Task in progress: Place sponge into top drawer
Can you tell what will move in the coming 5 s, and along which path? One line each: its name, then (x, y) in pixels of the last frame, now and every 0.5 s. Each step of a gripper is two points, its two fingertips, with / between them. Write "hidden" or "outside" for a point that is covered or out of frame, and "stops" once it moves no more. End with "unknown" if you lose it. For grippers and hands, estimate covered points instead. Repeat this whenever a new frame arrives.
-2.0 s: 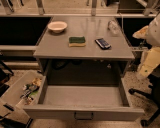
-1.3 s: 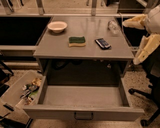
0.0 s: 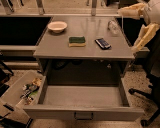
robot gripper with yellow fingers: (118, 12)/(133, 51) (123, 8)/(135, 45) (127, 3)/(137, 38) (130, 0)/(137, 34) (129, 0)/(135, 33) (124, 0)/(131, 28) (117, 0)/(123, 25) (113, 0)/(117, 27) (109, 5)/(111, 33) (107, 6)/(109, 34) (97, 12)/(101, 38)

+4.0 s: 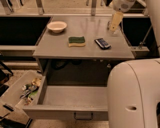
robot gripper with yellow fingers: (109, 5)/(111, 33) (107, 6)/(109, 34) (97, 12)/(101, 38) (84, 19)/(91, 42) (73, 22)/(81, 45) (66, 24)/(74, 46) (69, 26)/(75, 48) (72, 29)/(77, 50) (71, 31)/(77, 50) (71, 34)/(76, 49) (70, 37)/(76, 49)

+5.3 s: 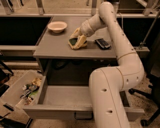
green and yellow sponge: (78, 43) (81, 38) (92, 27) (108, 15) (116, 3) (116, 3) (116, 3) (121, 9) (134, 17) (144, 23) (142, 24)
robot gripper with yellow fingers: (70, 38)/(75, 48) (73, 33)/(77, 42) (85, 20)/(86, 32) (100, 8)/(100, 20) (105, 0)/(105, 7) (105, 0)/(105, 7) (106, 0)/(106, 7) (110, 0)/(109, 18) (124, 0)/(122, 29) (135, 6)/(132, 36) (132, 8)/(130, 37)

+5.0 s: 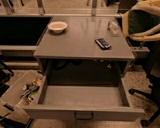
green and yellow sponge: (142, 24) (141, 34) (138, 59) (138, 64) (134, 72) (126, 90) (118, 107) (113, 100) (107, 91) (99, 81) (95, 81)
robot gripper with yellow fingers: (132, 8)/(130, 37) (129, 19)/(129, 45) (125, 48)/(132, 70) (124, 54)/(133, 75) (122, 63)/(130, 83) (115, 81)/(122, 100) (109, 98)/(114, 116) (105, 90)/(110, 108) (99, 82)/(103, 99) (91, 73)/(96, 89) (87, 73)/(92, 88)

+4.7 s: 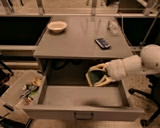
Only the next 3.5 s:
green and yellow sponge: (97, 78) (94, 82) (90, 85) (90, 95) (89, 98) (89, 97) (89, 101) (90, 104)
grey drawer with black handle: (84, 97) (84, 97) (84, 97) (84, 97) (84, 97) (84, 97) (84, 101) (84, 104)
robot gripper with yellow fingers: (89, 70)/(94, 86) (86, 74)/(91, 89) (83, 78)/(88, 92) (83, 88)/(87, 102) (83, 90)/(86, 105) (83, 89)/(86, 104) (84, 84)/(88, 108) (85, 80)/(91, 112)

